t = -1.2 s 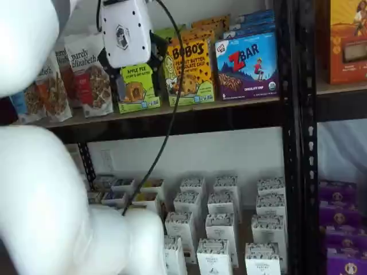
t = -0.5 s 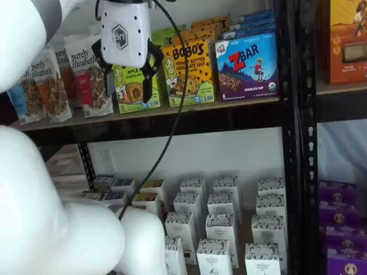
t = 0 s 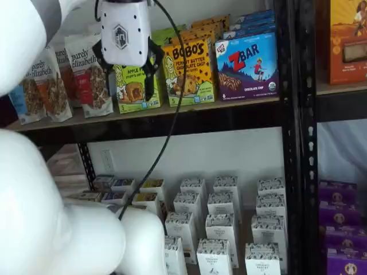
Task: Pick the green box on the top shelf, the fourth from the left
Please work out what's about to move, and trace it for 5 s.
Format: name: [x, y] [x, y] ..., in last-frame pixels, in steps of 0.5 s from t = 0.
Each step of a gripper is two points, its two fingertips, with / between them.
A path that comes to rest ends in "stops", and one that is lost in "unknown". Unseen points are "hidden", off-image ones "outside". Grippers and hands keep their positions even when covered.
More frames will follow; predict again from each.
white gripper with black fingers: [111, 96]/[147, 101] [114, 94]/[150, 98] [115, 91]/[150, 93] [116, 85]/[151, 86] [116, 79]/[150, 80] [116, 75]/[148, 75] [115, 70]/[146, 70] [115, 67]/[144, 67] [114, 64]/[142, 64] [114, 61]/[141, 61] [113, 57]/[139, 57]

